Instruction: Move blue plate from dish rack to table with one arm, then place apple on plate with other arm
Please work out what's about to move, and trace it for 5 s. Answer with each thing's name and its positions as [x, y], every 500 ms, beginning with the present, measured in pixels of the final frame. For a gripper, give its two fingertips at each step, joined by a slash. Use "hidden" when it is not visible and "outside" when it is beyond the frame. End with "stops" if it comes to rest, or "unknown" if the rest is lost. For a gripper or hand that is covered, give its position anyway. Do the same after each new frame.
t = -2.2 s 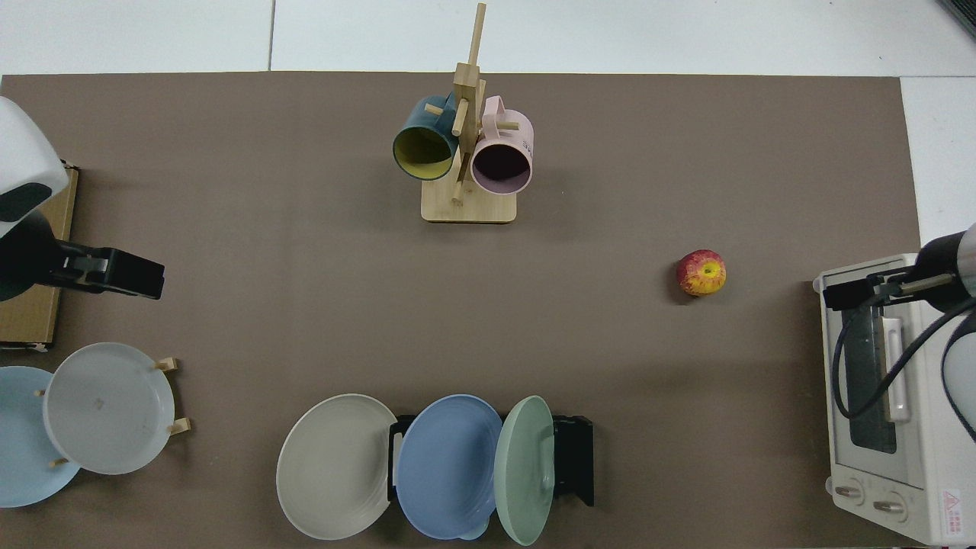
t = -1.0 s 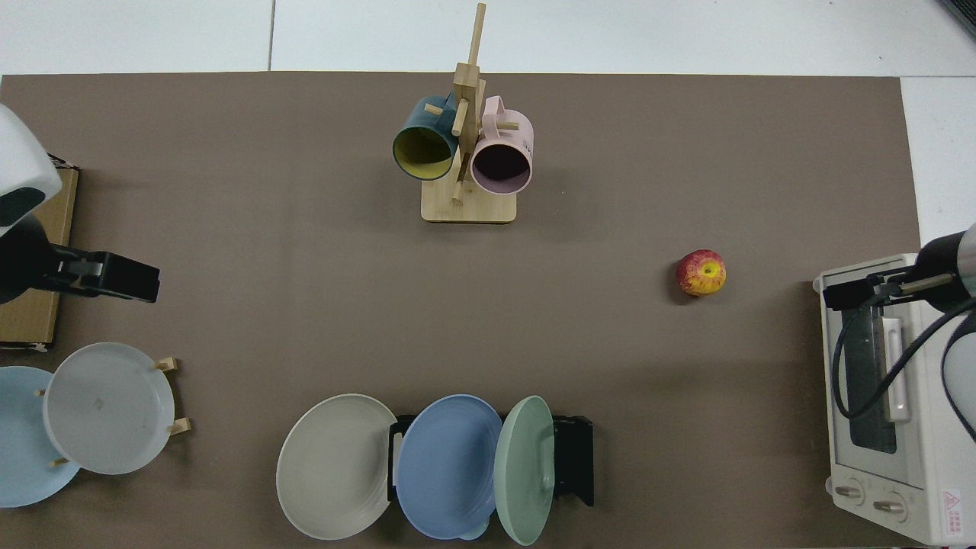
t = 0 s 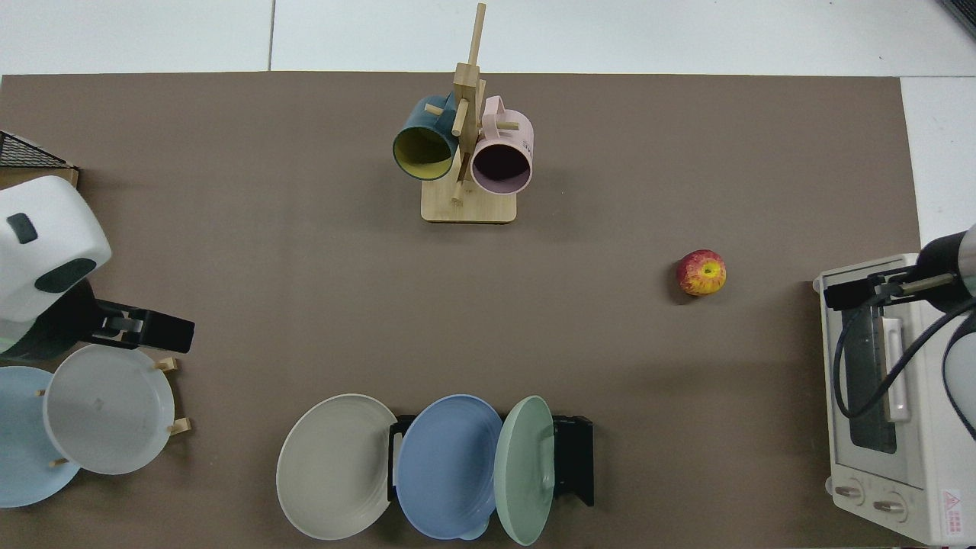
blue plate: [450, 467] [450, 467] [450, 467] [451, 467] [452, 466] [420, 445] [391, 350] [411, 292] [436, 291] [446, 310] [451, 313]
red-yellow apple: [702, 273] [702, 273] [702, 273] [702, 273] [702, 273] [702, 273] [702, 273] [702, 273] [702, 273] [701, 271] [694, 253]
robot's left gripper: [190, 343]/[102, 331] [316, 350]/[242, 337] [394, 408]/[330, 393] [449, 456]/[392, 438] [440, 458]/[417, 452] [392, 433]/[383, 431] [351, 342]/[343, 342] [369, 281]/[364, 282] [404, 295]/[399, 295] [414, 305]/[409, 304] [416, 307]/[389, 304]
robot's right gripper: [911, 285]/[838, 299] [913, 287]/[839, 297] [917, 288]/[843, 294] [915, 277]/[840, 285] [878, 255]/[807, 264] [778, 230]/[717, 244] [757, 241]/[701, 255] [739, 254]/[689, 274] [733, 263]/[684, 282] [726, 261]/[682, 283] [727, 240]/[690, 257]

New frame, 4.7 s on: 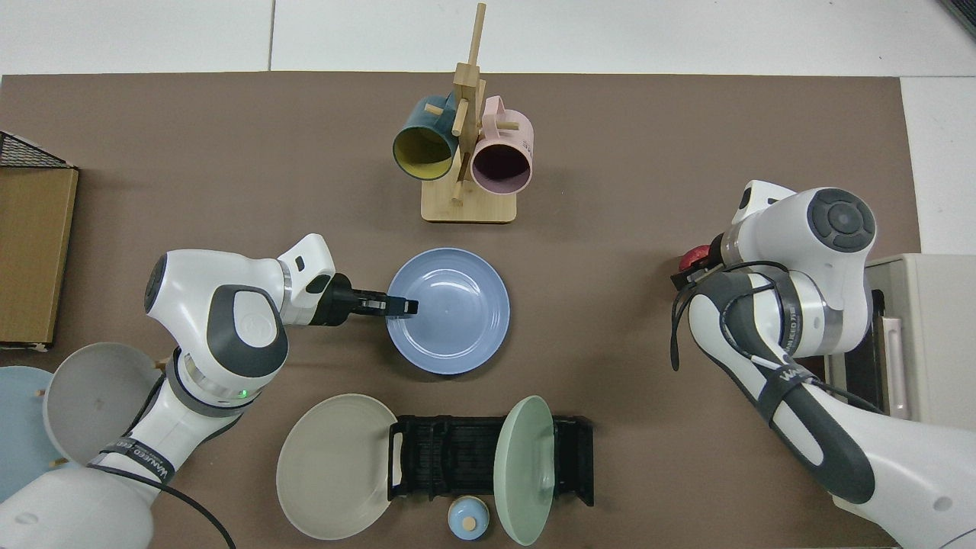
red-yellow apple: [700, 268] [686, 244] [563, 285] [494, 304] [454, 313] stops
robot's left gripper: [420, 307]/[408, 305] [411, 302]/[380, 299] [346, 281]/[293, 270] [232, 298]/[154, 280] [193, 321]/[104, 305] [175, 318]/[86, 305] [165, 322]/[74, 311] stops
robot's right gripper: [720, 258]/[686, 277] [706, 236]/[666, 251] [585, 278]/[542, 292] [510, 315]/[464, 323] [473, 307]/[431, 320] [471, 301]/[432, 316] [471, 305]/[432, 319] [476, 306]/[431, 323] [491, 283]/[435, 301] [626, 277]/[562, 287] [762, 317]/[692, 333]

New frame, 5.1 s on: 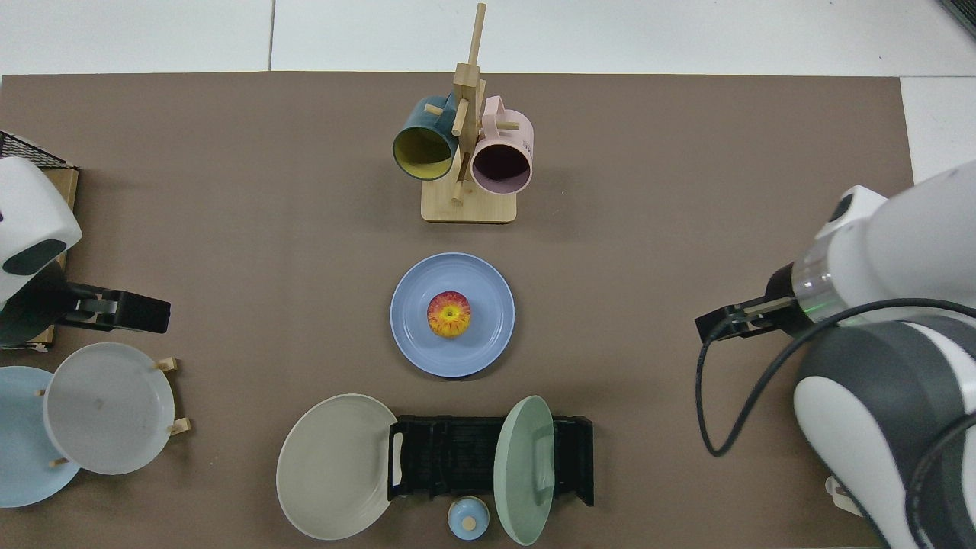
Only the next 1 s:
robot's right gripper: [786, 321]/[717, 336] [883, 302]/[814, 320] [882, 277]/[809, 288]

